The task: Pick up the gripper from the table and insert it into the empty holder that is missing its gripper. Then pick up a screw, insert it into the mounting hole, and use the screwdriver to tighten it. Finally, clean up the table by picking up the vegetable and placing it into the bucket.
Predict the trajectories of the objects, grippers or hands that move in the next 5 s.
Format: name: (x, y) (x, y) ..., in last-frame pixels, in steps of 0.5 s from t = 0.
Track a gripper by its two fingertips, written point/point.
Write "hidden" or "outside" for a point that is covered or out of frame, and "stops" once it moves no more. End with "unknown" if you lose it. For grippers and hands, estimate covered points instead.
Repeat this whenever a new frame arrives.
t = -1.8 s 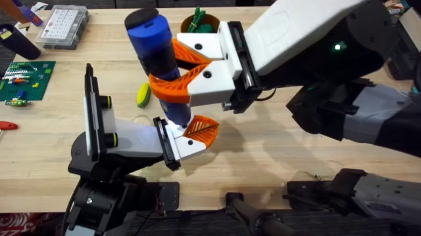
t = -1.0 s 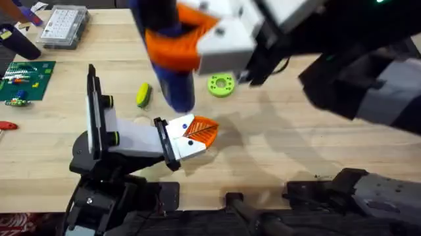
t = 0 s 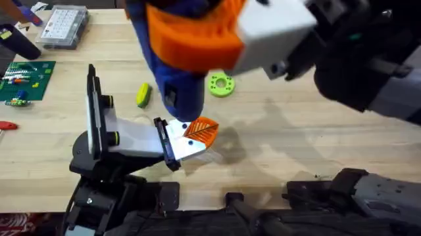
blue electric screwdriver: (164, 29) (164, 29) (161, 30) (159, 37) (156, 45) (155, 52) (157, 56) (158, 59) (158, 63) (159, 66) (159, 68)
robot's right gripper: (136, 12)/(135, 11) (143, 10)/(143, 9) (137, 24)/(136, 24) (144, 45)/(144, 44) (135, 61)/(135, 60) (136, 63)/(136, 62) (141, 66)/(141, 66) (144, 66)/(144, 66) (145, 71)/(144, 70) (147, 76)/(146, 75) (146, 77)/(146, 76)

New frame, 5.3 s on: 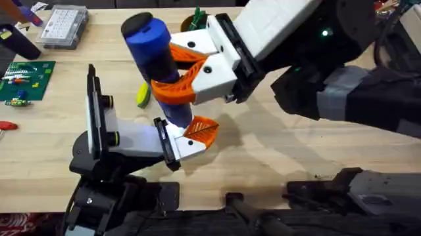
blue electric screwdriver: (159, 70) (157, 72) (157, 73) (158, 72) (158, 71) (159, 70) (159, 71) (159, 71) (157, 62) (159, 24) (195, 33)
robot's right gripper: (146, 77)/(146, 77) (145, 79)/(145, 78) (144, 81)/(144, 80) (145, 79)/(145, 78) (146, 78)/(146, 77) (146, 78)/(146, 78) (146, 78)/(146, 77) (146, 78)/(146, 78) (146, 77)/(146, 76) (126, 21)/(125, 20) (178, 16)/(177, 16)

